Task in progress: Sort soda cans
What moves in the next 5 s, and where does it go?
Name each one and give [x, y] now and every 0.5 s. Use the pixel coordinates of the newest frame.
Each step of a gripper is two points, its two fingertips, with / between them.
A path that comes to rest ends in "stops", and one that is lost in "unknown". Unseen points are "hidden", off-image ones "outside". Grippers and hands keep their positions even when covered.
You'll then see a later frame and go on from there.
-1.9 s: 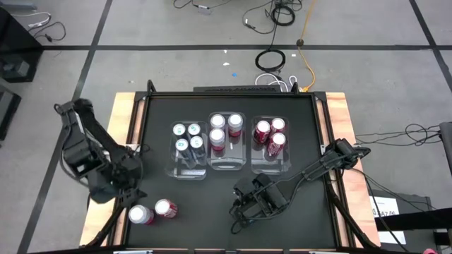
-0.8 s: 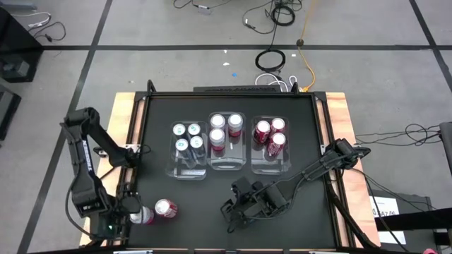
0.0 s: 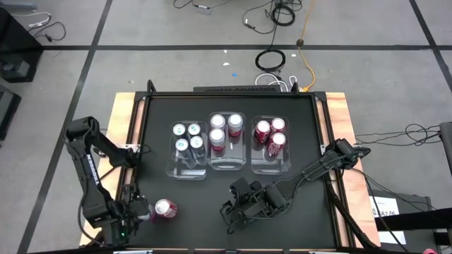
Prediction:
white and pink soda can: [142, 215] [143, 215] [143, 214] [145, 204] [169, 176] [203, 151] [229, 145] [234, 144] stops
robot's left gripper: [142, 201]/[141, 221] [145, 202]/[145, 222] [145, 204]/[146, 221] [137, 196]/[140, 213] [161, 169]/[167, 186] [200, 136]/[204, 152] [229, 133]/[229, 148] [234, 132]/[233, 146] [236, 131]/[236, 145] [239, 128]/[239, 143] [237, 127]/[237, 144]
robot's right gripper: [224, 204]/[234, 197] [224, 205]/[234, 196] [224, 206]/[233, 196] [226, 209]/[234, 198] [227, 210]/[234, 198] [228, 212]/[236, 202] [227, 210]/[238, 203] [229, 214]/[240, 209] [228, 214]/[239, 208] [228, 215]/[239, 209] [229, 217]/[239, 211]

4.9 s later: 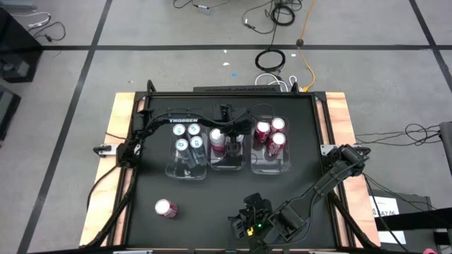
robot's left gripper: [238, 127]/[238, 143] [232, 125]/[233, 141] [218, 133]/[219, 151] [188, 147]/[186, 168] [173, 177]/[167, 196] [155, 168]/[147, 183] [148, 163]/[140, 178] stops
robot's right gripper: [229, 217]/[239, 211] [229, 218]/[239, 211] [230, 219]/[239, 210] [229, 216]/[238, 205] [215, 208]/[223, 196] [181, 201]/[187, 188] [173, 198]/[180, 187] [174, 198]/[180, 186] [176, 201]/[183, 190] [179, 206]/[186, 192] [182, 212]/[190, 194]

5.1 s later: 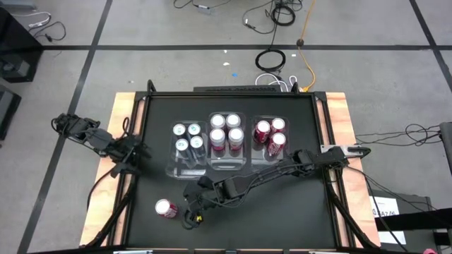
dark red soda can: [166, 208] [166, 208] [166, 208] [166, 208] [166, 208] [166, 204] [171, 204] [182, 201] [217, 185] [253, 169] [266, 150]
robot's right gripper: [182, 214]/[190, 195] [180, 214]/[188, 195] [172, 220]/[176, 199] [166, 219]/[168, 198] [162, 216]/[163, 195] [161, 210]/[162, 193] [160, 216]/[160, 201] [176, 207]/[179, 190] [227, 184]/[240, 174] [242, 169]/[256, 161] [259, 146]/[272, 141]

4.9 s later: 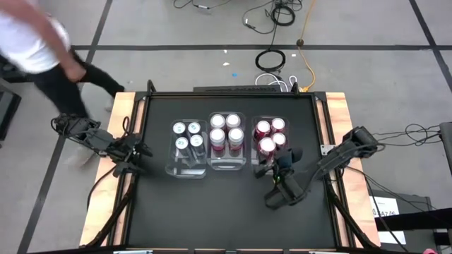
dark red soda can: [266, 150] [263, 147] stops
robot's left gripper: [153, 157]/[146, 173] [153, 156]/[147, 172] [154, 156]/[147, 171] [154, 155]/[147, 171] [154, 155]/[147, 171] [154, 155]/[147, 171] [154, 155]/[147, 171] [154, 154]/[147, 172] [155, 153]/[148, 170] [173, 159]/[165, 178] [184, 138]/[181, 157]
robot's right gripper: [259, 149]/[273, 143] [256, 144]/[269, 139] [254, 141]/[266, 137] [253, 141]/[267, 137] [253, 141]/[268, 136] [247, 144]/[263, 133] [250, 153]/[262, 136] [245, 180]/[255, 162] [248, 183]/[253, 162] [251, 175]/[255, 155] [262, 167]/[265, 147]

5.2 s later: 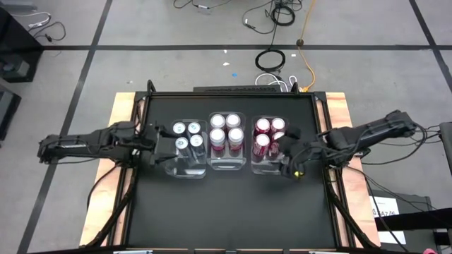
robot's left gripper: [181, 138]/[178, 156] [176, 138]/[174, 155] [178, 139]/[176, 155] [178, 144]/[175, 162] [178, 145]/[175, 161] [178, 143]/[176, 158] [177, 154]/[176, 155] stops
robot's right gripper: [269, 163]/[272, 143] [275, 156]/[280, 138] [279, 154]/[284, 135] [283, 152]/[288, 133] [285, 151]/[290, 132] [283, 151]/[288, 132] [284, 152]/[288, 133] [280, 155]/[282, 136] [281, 155]/[282, 139] [282, 159]/[281, 141] [282, 159]/[281, 141]

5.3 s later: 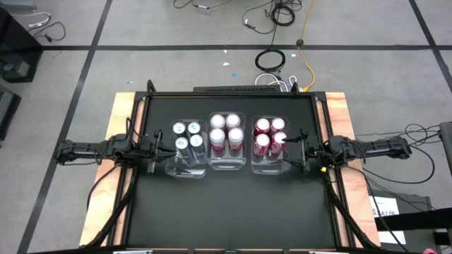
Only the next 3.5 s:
robot's right gripper: [282, 159]/[281, 141] [282, 158]/[281, 141] [282, 152]/[282, 143] stops

